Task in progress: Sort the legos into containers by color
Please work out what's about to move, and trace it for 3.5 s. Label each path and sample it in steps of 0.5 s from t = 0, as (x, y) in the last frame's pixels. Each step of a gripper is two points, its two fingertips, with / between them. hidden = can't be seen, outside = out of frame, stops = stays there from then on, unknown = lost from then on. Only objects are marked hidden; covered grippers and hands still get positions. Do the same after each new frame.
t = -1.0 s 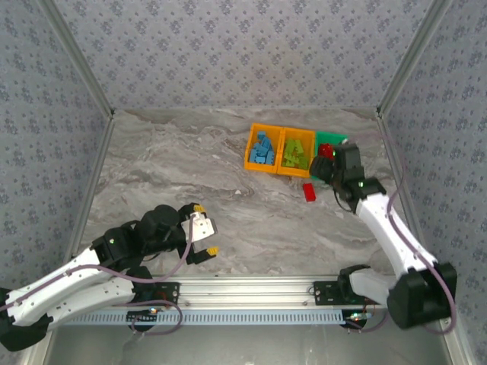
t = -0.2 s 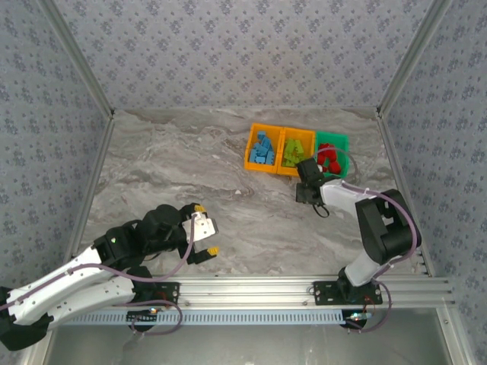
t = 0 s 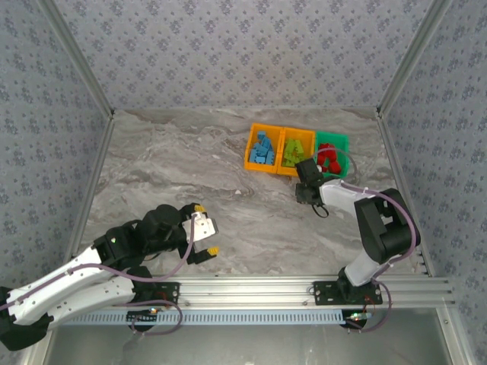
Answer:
robot's left gripper: (206, 215)/(217, 246) (206, 215)/(217, 246) (207, 215)/(217, 246) (205, 213)/(216, 244) (179, 196)/(206, 209) (150, 182)/(179, 184) (132, 182)/(159, 179) (137, 178)/(162, 175)
robot's right gripper: (303, 195)/(312, 195) (304, 181)/(312, 182) (324, 156)/(332, 158) (325, 151)/(346, 160) (337, 184)/(363, 192) (330, 180)/(356, 184) (330, 174)/(357, 178) (330, 174)/(356, 178)

